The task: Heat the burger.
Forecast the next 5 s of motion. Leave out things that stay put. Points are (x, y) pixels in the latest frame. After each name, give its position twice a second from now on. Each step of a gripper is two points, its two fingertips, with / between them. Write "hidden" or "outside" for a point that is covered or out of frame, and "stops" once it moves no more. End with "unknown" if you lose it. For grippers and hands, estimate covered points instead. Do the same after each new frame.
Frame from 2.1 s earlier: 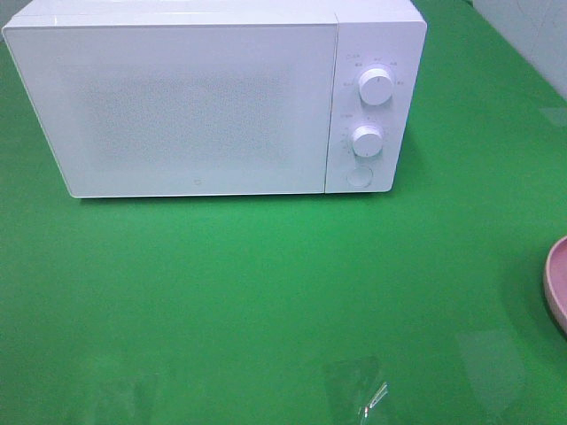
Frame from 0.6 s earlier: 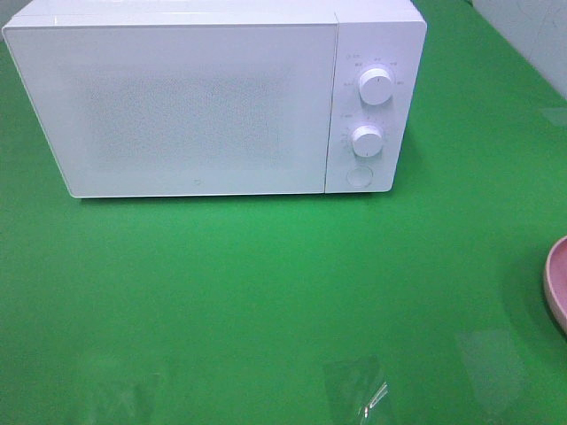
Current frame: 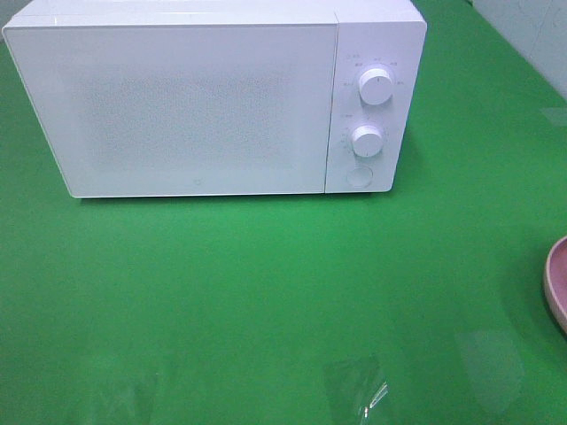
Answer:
black robot gripper: outside outside outside outside (381, 163)/(390, 163) (359, 163)/(367, 164) (367, 174)/(369, 180) (366, 194)/(366, 203) (367, 204)/(367, 213) (367, 190)/(367, 197) (364, 180)/(364, 187)

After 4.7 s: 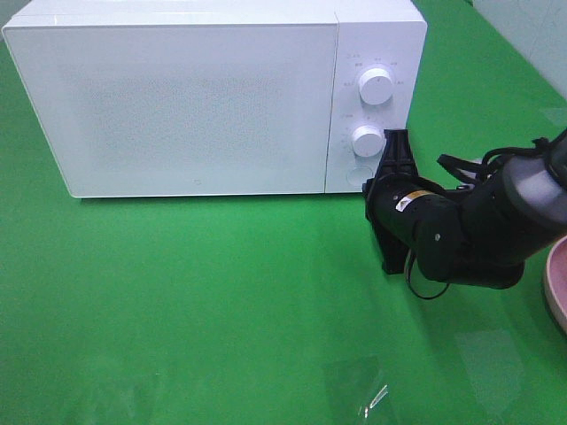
white microwave door: (181, 110) (181, 110) (181, 110) (181, 110) (165, 144) (125, 183) (102, 197) (97, 202) stops
black robot gripper: (366, 183)/(366, 190) (362, 178)/(362, 185) (358, 173)/(358, 180) (354, 172)/(354, 179) (353, 172)/(353, 179) (353, 172)/(353, 179) (356, 174)/(356, 181) (361, 177)/(361, 184) (364, 206)/(367, 212) (380, 219)/(385, 223) (404, 246)/(411, 248)

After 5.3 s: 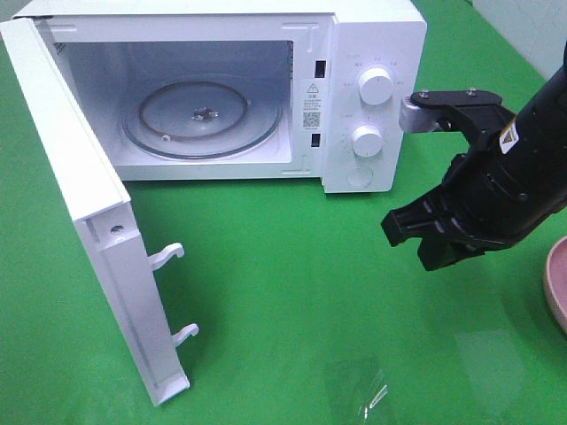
black robot gripper: (424, 267)/(431, 267) (465, 288)/(473, 288) (496, 303)/(505, 302) (554, 310)/(565, 305) (549, 331)/(565, 319) (535, 346)/(565, 323) (537, 351)/(564, 332) (549, 343)/(564, 332) (560, 335)/(565, 328) (563, 336)/(565, 329) (565, 314)/(565, 307)

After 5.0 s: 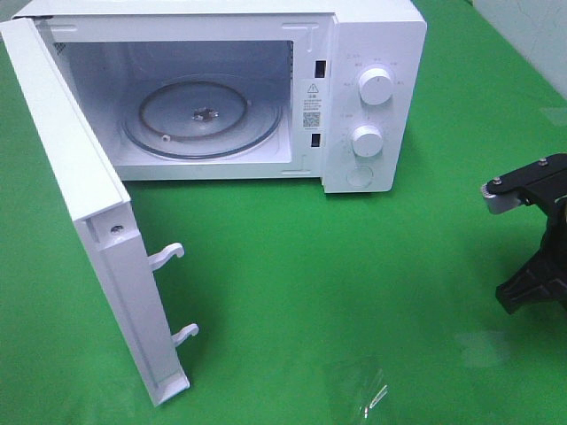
pink plate: hidden hidden (565, 249) (551, 252) (511, 252) (470, 252) (424, 244) (375, 236) (344, 229) (338, 220) (326, 222)
burger with lettuce: hidden hidden hidden (547, 220) (498, 217) (449, 214) (395, 209) (339, 204) (305, 200) (298, 193) (287, 195)
black robot gripper: (565, 314)/(565, 307) (565, 298)/(565, 290) (563, 299)/(565, 290) (544, 303)/(550, 293) (512, 304)/(517, 293) (480, 305)/(483, 292) (444, 299)/(447, 286) (407, 292)/(409, 278) (382, 283)/(386, 270) (378, 271)/(382, 259) (372, 270)/(377, 257)

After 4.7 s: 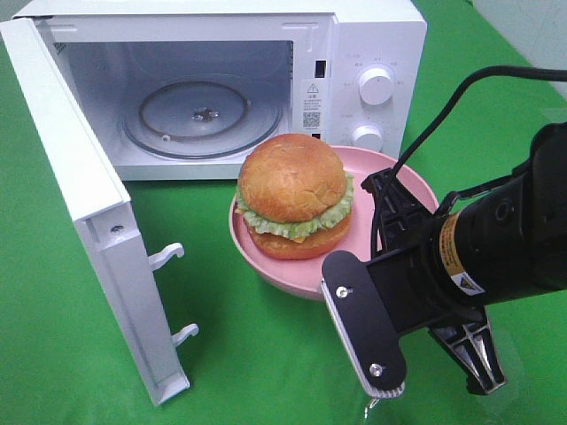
pink plate: (335, 222) (320, 222) (305, 221) (291, 220) (299, 211) (302, 197) (276, 172) (261, 148) (245, 152) (226, 146) (209, 141)
burger with lettuce: (294, 196) (283, 194) (271, 192) (260, 190) (268, 181) (271, 167) (247, 142) (236, 114) (219, 125) (199, 119) (182, 116)
black robot gripper: (377, 272)/(381, 259) (369, 269)/(374, 256) (362, 265)/(367, 253) (355, 262)/(360, 250) (361, 253)/(365, 240) (360, 239)/(365, 226) (335, 212)/(339, 199) (321, 187)/(325, 174) (297, 189)/(301, 178) (272, 183)/(276, 172) (250, 178)/(254, 168)

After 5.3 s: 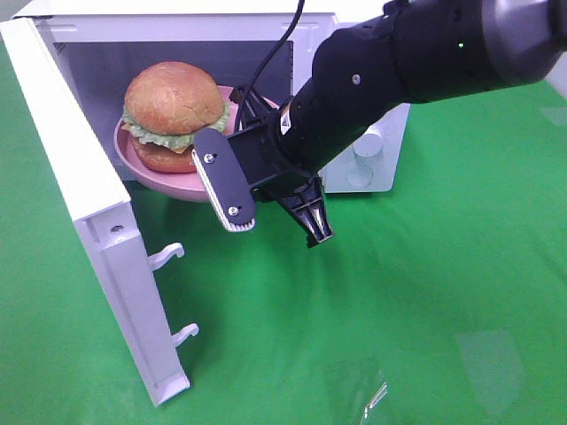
pink plate: (201, 141) (200, 131) (205, 123) (201, 120) (200, 106) (200, 110) (200, 114) stops
burger with lettuce: (175, 117) (176, 108) (183, 104) (177, 97) (176, 86) (178, 90) (179, 93) stops
black robot gripper: (239, 178)/(243, 167) (229, 169)/(233, 158) (223, 160)/(226, 151) (214, 156)/(216, 146) (206, 143)/(208, 134) (205, 146)/(207, 137) (203, 150)/(205, 141) (203, 155)/(203, 137) (207, 155)/(205, 123) (220, 162)/(217, 121) (234, 174)/(229, 129)

